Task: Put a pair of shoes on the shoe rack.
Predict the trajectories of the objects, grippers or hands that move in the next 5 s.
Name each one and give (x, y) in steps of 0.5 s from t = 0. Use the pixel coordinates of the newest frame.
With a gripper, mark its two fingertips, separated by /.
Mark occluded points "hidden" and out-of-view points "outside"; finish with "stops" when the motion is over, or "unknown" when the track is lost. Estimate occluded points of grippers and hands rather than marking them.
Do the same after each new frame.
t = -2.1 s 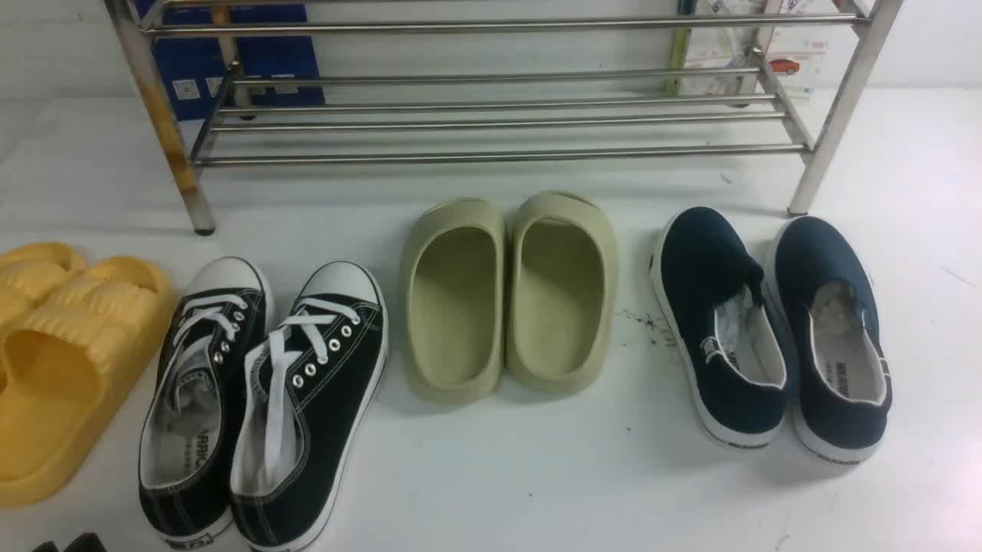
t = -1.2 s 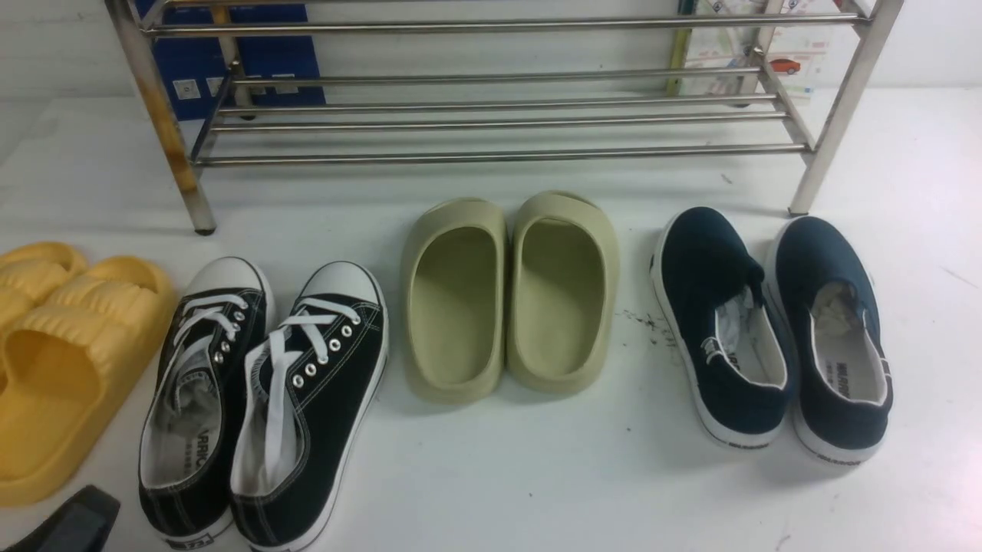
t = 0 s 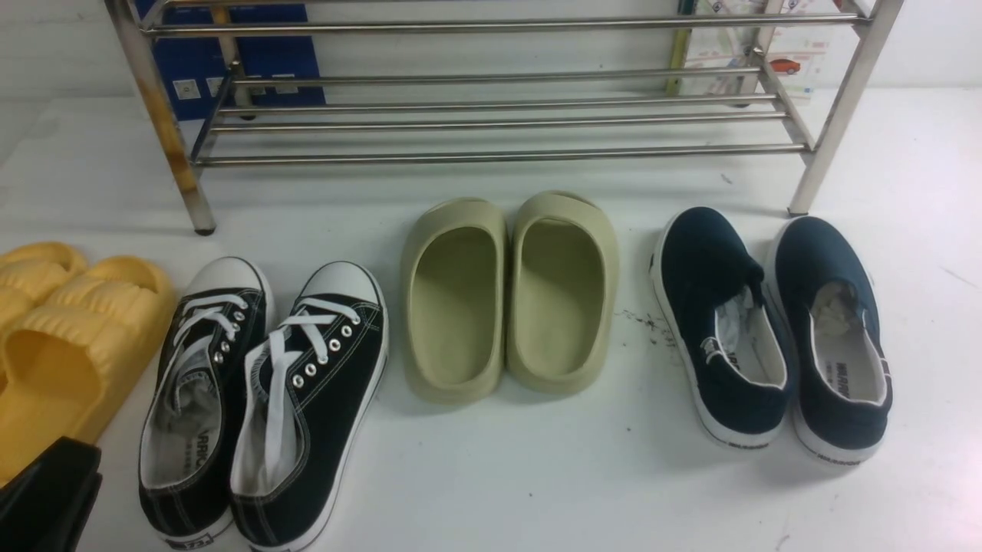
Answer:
black lace-up sneaker: (202, 402) (202, 402) (202, 402) (202, 402) (202, 402) (201, 402) (167, 374) (174, 307) (236, 211) (261, 159) (272, 139)
robot's left gripper: (74, 476)/(72, 453) (66, 429)/(65, 428) (153, 358)/(153, 358) (138, 434)/(138, 434) (131, 446)/(181, 440) (136, 446)/(160, 440) (116, 408)/(116, 408) (101, 328)/(101, 328) (187, 203)/(187, 203) (223, 176)/(223, 176) (236, 155)/(237, 155)

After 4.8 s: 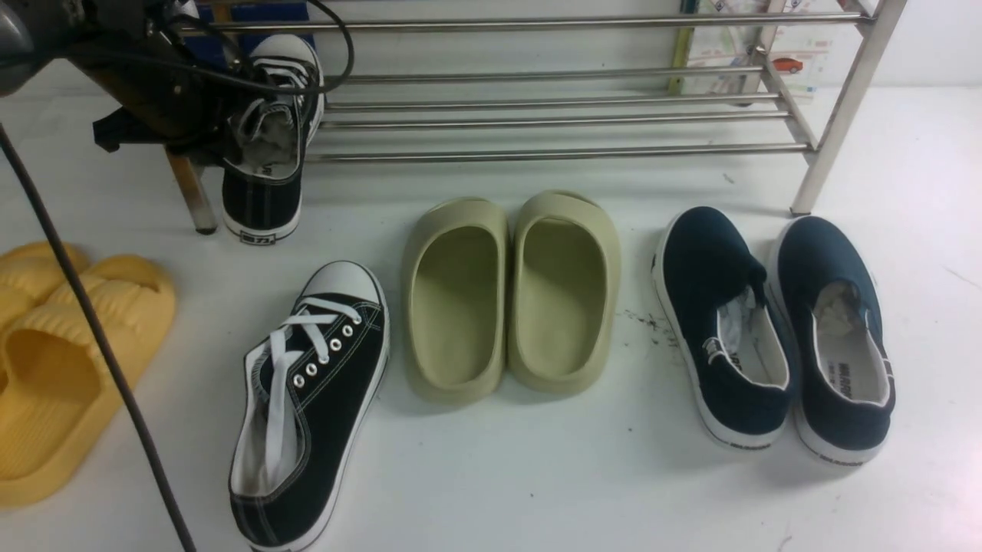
black lace-up sneaker: (272, 140) (274, 139) (275, 138) (275, 137) (275, 136) (273, 118) stops
robot's left gripper: (236, 157)/(236, 157) (223, 139)/(247, 132) (162, 98)/(207, 88) (167, 219)/(167, 219) (281, 251)/(281, 251) (267, 198)/(267, 198) (255, 171)/(255, 171) (163, 202)/(163, 202) (207, 373)/(214, 373) (208, 453)/(271, 453) (258, 451)/(258, 451)

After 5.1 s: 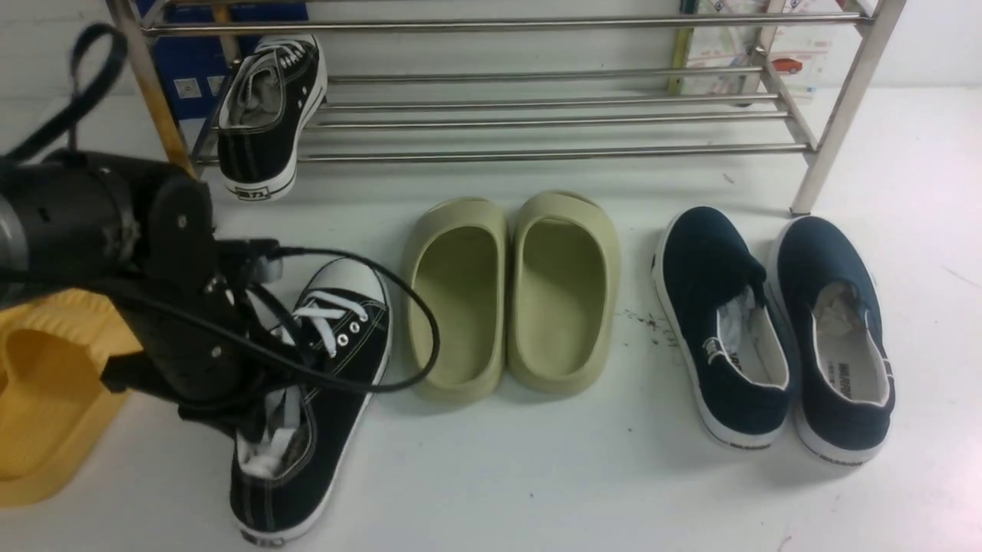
black lace-up sneaker: (310, 402) (331, 291) (352, 179) (358, 139) (356, 141) (356, 141) (356, 141) (356, 141) (345, 127) stops
robot's left gripper: (255, 435)/(255, 435) (270, 227)/(270, 227) (312, 160)/(312, 160) (326, 159)/(334, 157) (308, 127)/(347, 114) (280, 111)/(296, 108) (379, 243)/(379, 243) (369, 227)/(369, 227) (349, 138)/(349, 138) (343, 110)/(343, 110) (289, 182)/(289, 182)

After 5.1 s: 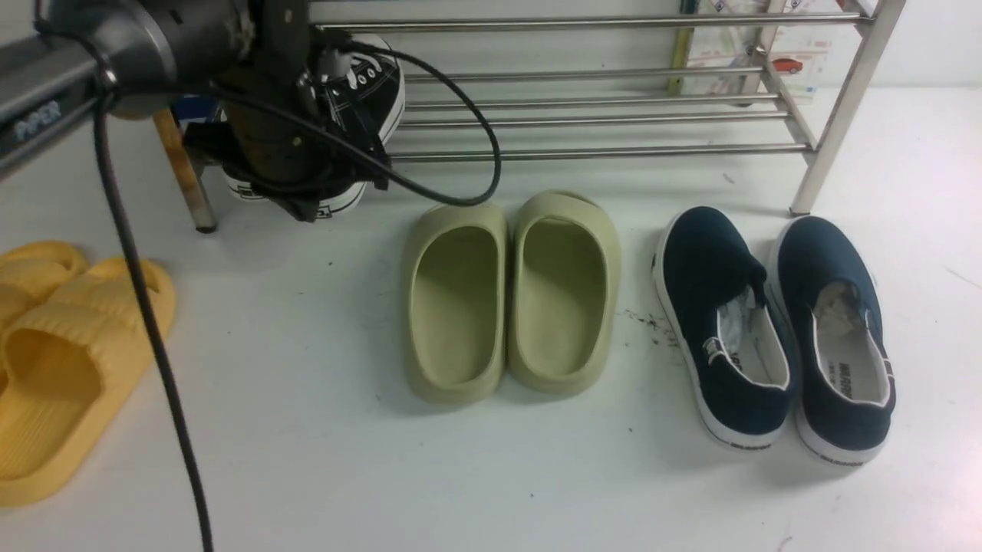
robot's left gripper: (308, 208)/(308, 208) (325, 181)/(325, 181) (330, 175)/(330, 175) (207, 99)/(207, 99) (38, 249)/(38, 249) outside outside outside (53, 525)/(53, 525) outside outside

